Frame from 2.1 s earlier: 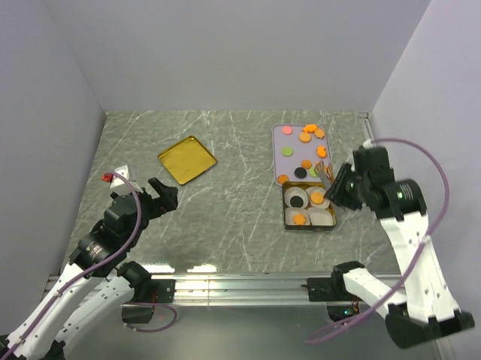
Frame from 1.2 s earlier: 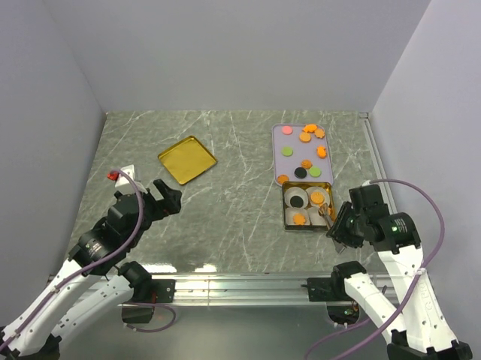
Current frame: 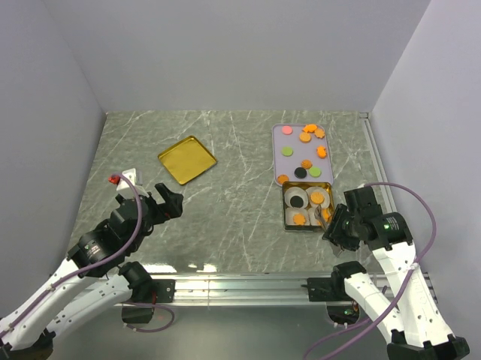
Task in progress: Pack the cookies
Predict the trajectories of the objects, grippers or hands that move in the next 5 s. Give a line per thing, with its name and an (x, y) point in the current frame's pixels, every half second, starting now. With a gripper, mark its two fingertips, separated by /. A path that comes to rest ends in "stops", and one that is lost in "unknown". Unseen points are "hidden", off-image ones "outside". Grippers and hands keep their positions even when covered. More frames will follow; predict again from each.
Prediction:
metal tongs: (330, 229) (326, 216) (304, 193) (268, 170) (255, 168) (252, 178) stops
robot's left gripper: (155, 201)/(181, 195) (155, 201)/(181, 194) (155, 202)/(180, 195) (156, 202)/(181, 196) (157, 203)/(183, 197) (159, 201)/(186, 196) (161, 200)/(188, 195) (145, 183)/(170, 173) (142, 184)/(163, 173) (150, 181)/(168, 171) (157, 172)/(167, 166)
robot's right gripper: (324, 237)/(336, 243) (324, 224)/(336, 230) (303, 198)/(315, 203) (261, 176)/(271, 179) (247, 175)/(258, 178) (241, 186)/(260, 189) (241, 185)/(263, 188) (244, 162)/(269, 166) (249, 164)/(274, 167) (257, 170)/(283, 174) (261, 171)/(286, 175)

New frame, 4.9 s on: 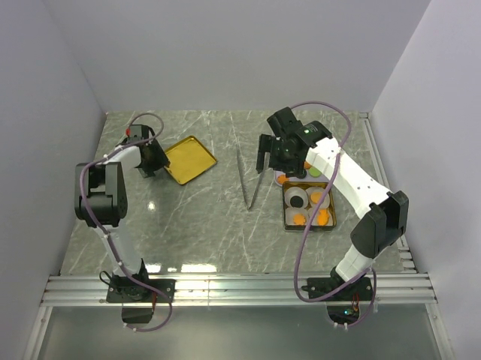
decorated tin lid with gold inside: (187, 160) (189, 162) (189, 163) (193, 155) (187, 167) (197, 183) (212, 192) (208, 198) (203, 200) (244, 195) (274, 181)
robot's left gripper: (155, 174)/(168, 167) (167, 166)/(167, 166) (165, 164)/(165, 164) (164, 151)/(164, 151) (155, 167)/(155, 167) (171, 179)/(171, 179) (189, 183)/(189, 183) (188, 188)/(188, 188) (193, 194)/(193, 194) (194, 192)/(213, 200) (189, 185)/(216, 199)
robot's right gripper: (260, 171)/(286, 175) (261, 171)/(287, 175) (252, 145)/(277, 152) (225, 144)/(246, 157) (209, 147)/(228, 163) (190, 157)/(211, 174) (195, 166)/(216, 183) (196, 174)/(214, 188) (198, 181)/(198, 181) (216, 181)/(217, 181) (259, 168)/(259, 168)

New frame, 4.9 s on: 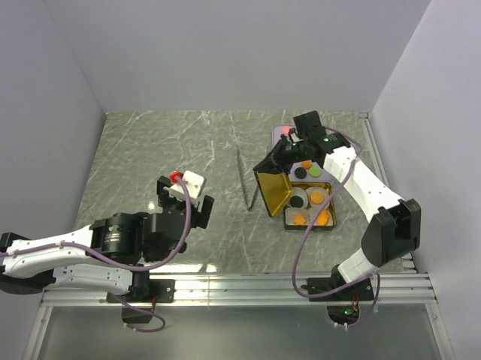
decorated tin lid with gold inside: (274, 191) (275, 156) (282, 132) (287, 113) (287, 116) (268, 124) (256, 130) (257, 135) (279, 142) (325, 140) (350, 156)
robot's left gripper: (184, 185)/(211, 197) (196, 173)/(221, 181) (219, 171)/(217, 160) (240, 159)/(228, 144) (267, 146)/(261, 129) (248, 125)/(247, 123) (234, 125)/(233, 123) (238, 132)/(238, 130) (243, 156)/(245, 143) (254, 173)/(266, 166) (280, 197)/(296, 199)
robot's right gripper: (254, 170)/(254, 170) (263, 147)/(263, 147) (292, 129)/(292, 129) (304, 118)/(304, 118) (305, 132)/(305, 132) (299, 151)/(299, 151) (281, 143)/(277, 153) (274, 135)/(274, 137) (289, 135)/(290, 137) (338, 127)/(340, 129) (357, 148)/(359, 149)

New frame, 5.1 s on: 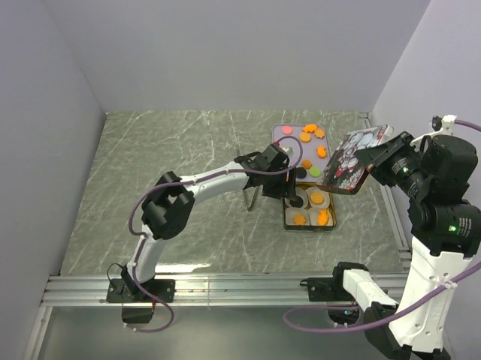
orange fish-shaped cookie: (322, 218) (322, 218) (310, 221) (290, 218) (255, 208) (250, 205) stops
metal tongs: (252, 178) (252, 178) (252, 178) (247, 177) (225, 166) stops
decorated tin lid with gold inside: (353, 160) (350, 160) (345, 158) (338, 158) (322, 161) (287, 172) (255, 179) (232, 184) (223, 184) (224, 185) (230, 189)
square cookie tin with paper cups: (309, 206) (309, 206) (297, 208) (276, 207) (240, 199) stops
robot's left gripper: (280, 198)/(295, 199) (277, 200)/(287, 202) (274, 197)/(276, 198) (254, 197)/(255, 197) (212, 195)/(213, 195) (199, 186)/(218, 184) (175, 191)/(192, 181) (193, 197)/(200, 189) (198, 201)/(204, 191) (203, 197)/(208, 189) (208, 197)/(214, 189)
robot's right gripper: (357, 150)/(359, 152) (355, 151)/(357, 153) (350, 150)/(352, 152) (345, 148)/(347, 150) (330, 149)/(332, 151) (296, 161)/(296, 163) (259, 170)/(260, 172) (237, 172)/(238, 174) (229, 172)/(229, 174) (229, 174)/(229, 175) (232, 178)/(233, 180)

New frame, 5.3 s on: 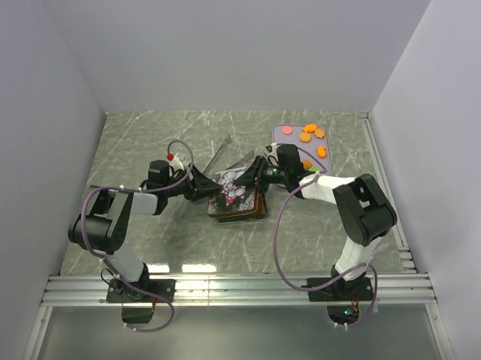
decorated tin lid with gold inside: (234, 192) (238, 192) (241, 195) (242, 194) (239, 194) (240, 194) (246, 194) (249, 195) stops
square cookie tin with paper cups: (240, 197) (242, 198) (243, 198) (243, 197) (243, 197) (244, 197) (246, 198) (249, 198) stops
robot's left gripper: (213, 193)/(219, 186) (217, 191)/(223, 185) (217, 193)/(223, 187) (218, 190)/(224, 184) (215, 194)/(223, 186) (217, 193)/(227, 185) (221, 192)/(232, 185) (222, 192)/(234, 184) stops
robot's right gripper: (233, 182)/(237, 187) (240, 185)/(248, 192) (242, 175)/(259, 184) (250, 169)/(269, 180) (253, 170)/(271, 180) (264, 188)/(283, 199) (262, 190)/(275, 205) (260, 184)/(271, 199) (281, 178)/(294, 192) (263, 175)/(264, 176) (263, 199)/(263, 199)

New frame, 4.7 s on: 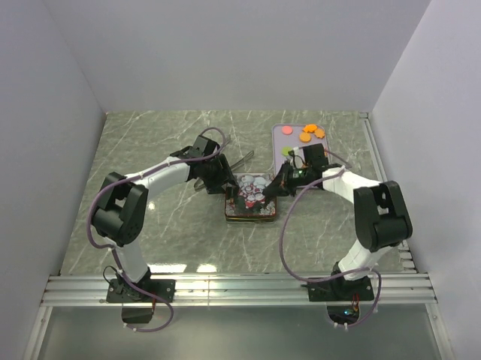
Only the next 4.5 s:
robot's left gripper: (225, 192)/(238, 185) (225, 192)/(238, 185) (217, 192)/(232, 185) (187, 175)/(203, 167) (169, 178)/(185, 171) (175, 178)/(191, 172) (153, 177)/(170, 171) (131, 189)/(155, 177) (133, 189)/(157, 177) (129, 185)/(151, 172)
robot's right gripper: (263, 192)/(263, 192) (264, 199)/(264, 199) (271, 196)/(271, 196) (278, 177)/(278, 177) (289, 171)/(293, 173) (272, 189)/(289, 191) (250, 187)/(268, 183) (226, 192)/(248, 182) (220, 198)/(240, 185) (218, 199)/(239, 186)

